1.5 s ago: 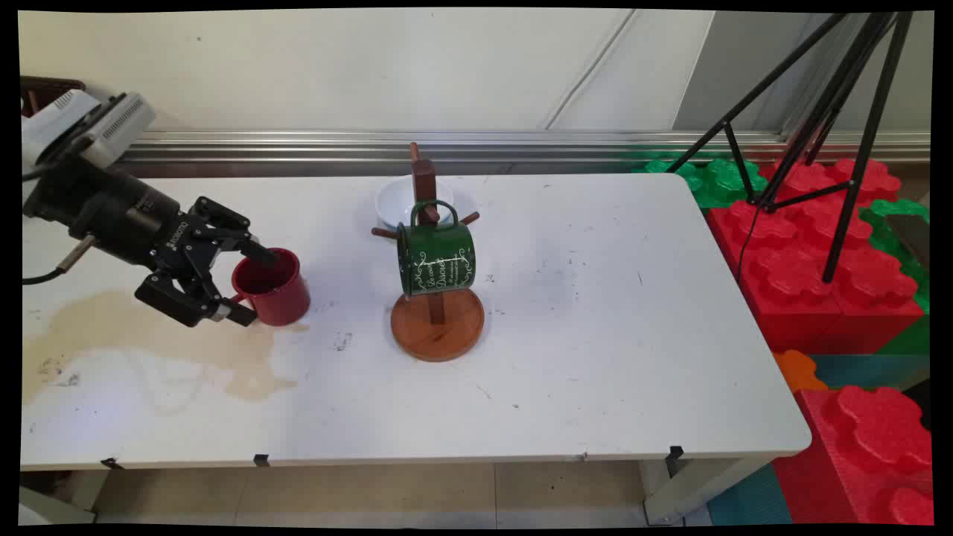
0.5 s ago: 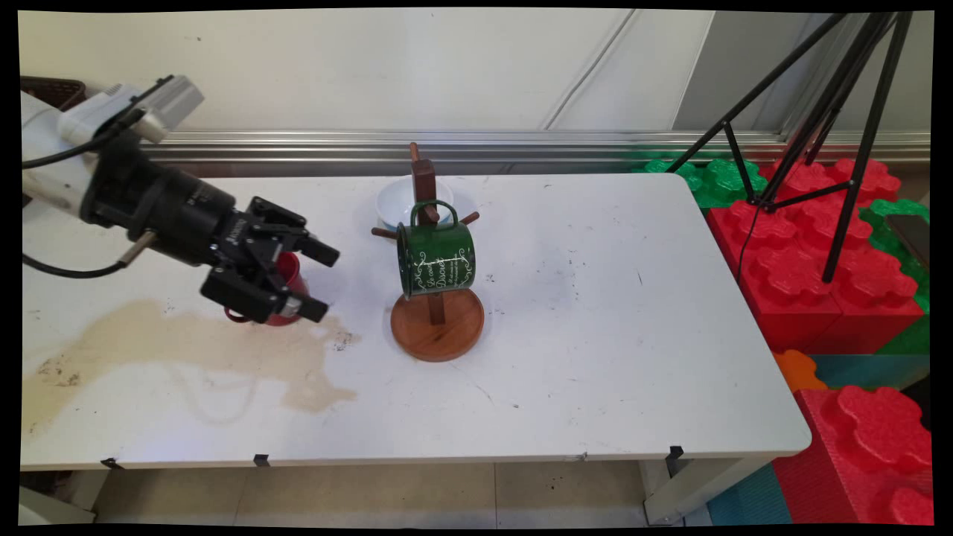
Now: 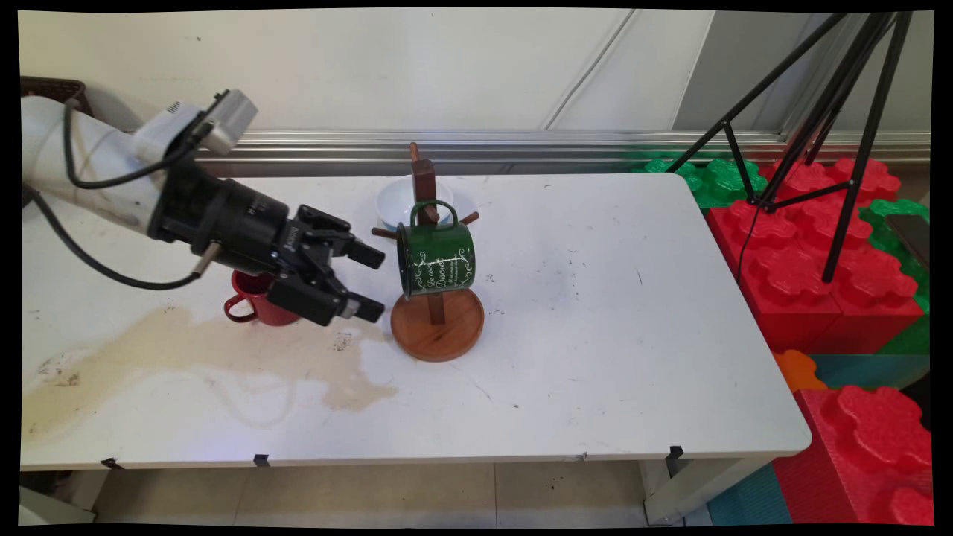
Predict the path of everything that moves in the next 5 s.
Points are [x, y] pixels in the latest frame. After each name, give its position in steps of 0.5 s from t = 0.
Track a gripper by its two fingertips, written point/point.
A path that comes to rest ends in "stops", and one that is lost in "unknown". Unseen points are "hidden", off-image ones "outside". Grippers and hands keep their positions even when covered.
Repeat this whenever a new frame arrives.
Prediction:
black robot gripper: [383, 261]/[380, 313] [401, 256]/[401, 308] [419, 251]/[423, 303] [428, 247]/[434, 299] [432, 246]/[440, 298] [437, 247]/[445, 297] [440, 263]/[445, 286] [441, 272]/[444, 281] stops

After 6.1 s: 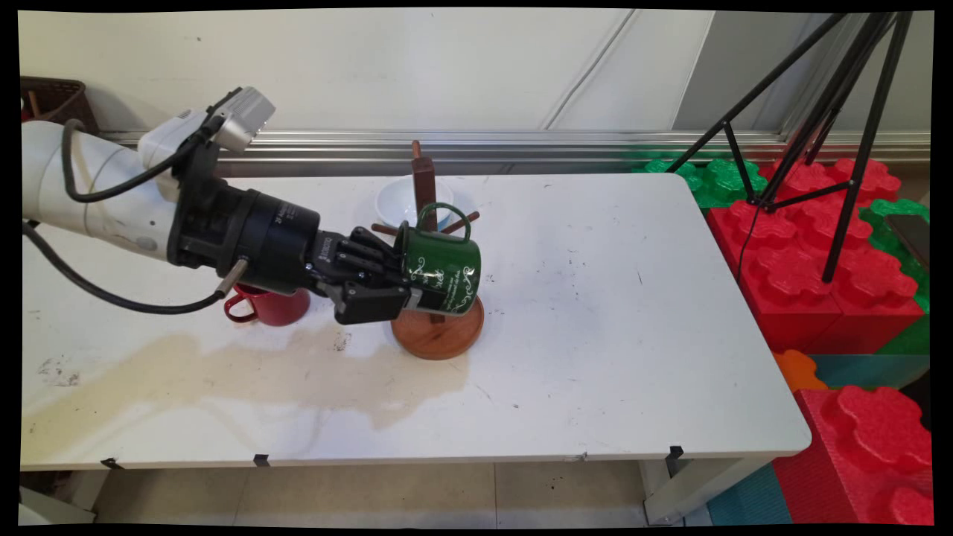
green mug with white lettering: [439, 268] [411, 288] [374, 303] [331, 309] [296, 313] [277, 321] [269, 331] [266, 345] [268, 354] stops
black robot gripper: [442, 292]/[444, 301] [412, 315]/[411, 324] [370, 331]/[368, 340] [323, 338]/[319, 347] [286, 341]/[281, 350] [268, 346]/[262, 354] [261, 354]/[255, 362] [259, 366]/[253, 373] [260, 373]/[254, 381] [268, 366]/[260, 387] [274, 354]/[264, 392]

